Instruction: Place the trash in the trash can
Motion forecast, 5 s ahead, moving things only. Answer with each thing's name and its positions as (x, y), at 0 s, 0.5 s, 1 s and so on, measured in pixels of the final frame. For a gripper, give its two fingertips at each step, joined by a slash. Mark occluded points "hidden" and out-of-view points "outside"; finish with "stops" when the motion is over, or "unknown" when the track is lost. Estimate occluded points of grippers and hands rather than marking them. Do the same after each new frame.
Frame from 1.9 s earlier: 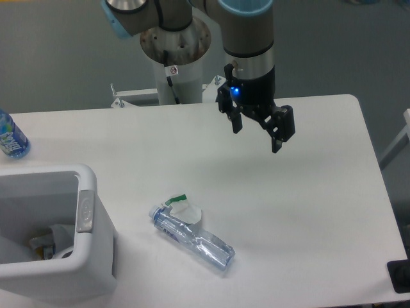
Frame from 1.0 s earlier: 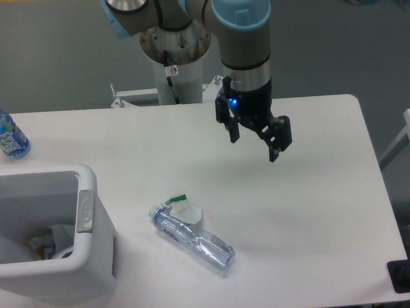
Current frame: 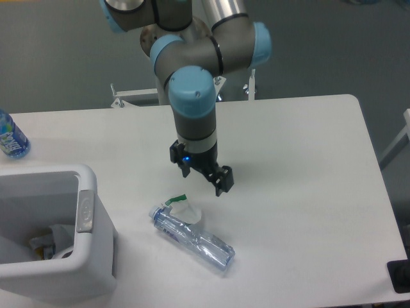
white and green wrapper: (184, 210) (184, 210) (184, 210) (184, 212) (184, 214) (189, 214) (207, 202) (208, 194) (154, 188) (58, 207) (26, 222)
clear plastic bottle: (193, 239) (193, 239) (193, 239) (193, 240) (189, 246) (184, 253) stops
gripper: (220, 192)/(189, 175) (192, 203)/(163, 187) (189, 206)/(160, 191) (191, 213)/(162, 199) (185, 211)/(172, 204) (184, 206)/(182, 205) (207, 191)/(207, 191) (203, 180)/(202, 180) (142, 170)/(142, 170) (39, 185)/(38, 185) (23, 207)/outside

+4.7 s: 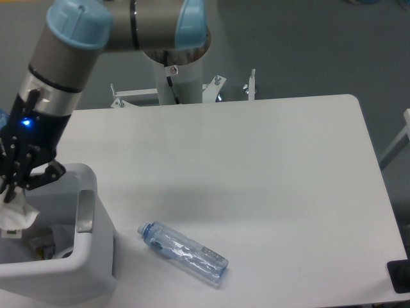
white and green wrapper: (15, 215) (34, 227) (48, 237) stops
clear plastic bottle: (184, 253) (184, 253) (184, 253) (184, 253) (184, 253) (184, 253) (184, 253) (184, 253) (184, 253) (187, 247) (188, 244)
gripper: (6, 200)/outside (24, 206)/outside (99, 208)/(42, 194) (190, 202)/(137, 203) (232, 207)/(188, 222) (226, 233)/(191, 252) (219, 244)/(187, 263) (219, 250)/(190, 273) (221, 251)/(193, 274) (220, 257)/(198, 276) (217, 260)/(199, 275)

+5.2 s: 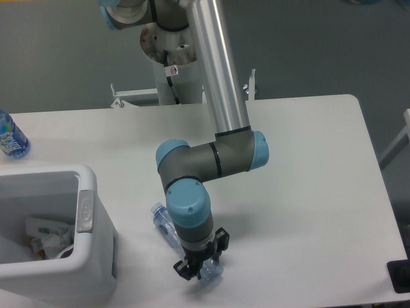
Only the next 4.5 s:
clear plastic bottle: (188, 244) (188, 242) (191, 240) (199, 239) (192, 237) (120, 236) (27, 243) (9, 248) (49, 240) (53, 240)
gripper: (217, 261)/(199, 275) (216, 260)/(198, 274) (216, 259)/(198, 271) (234, 258)/(211, 270) (233, 256)/(202, 264) (146, 250)/(108, 251) (43, 263)/(1, 256) (22, 271)/outside (53, 257)/outside (179, 217)/(119, 215)

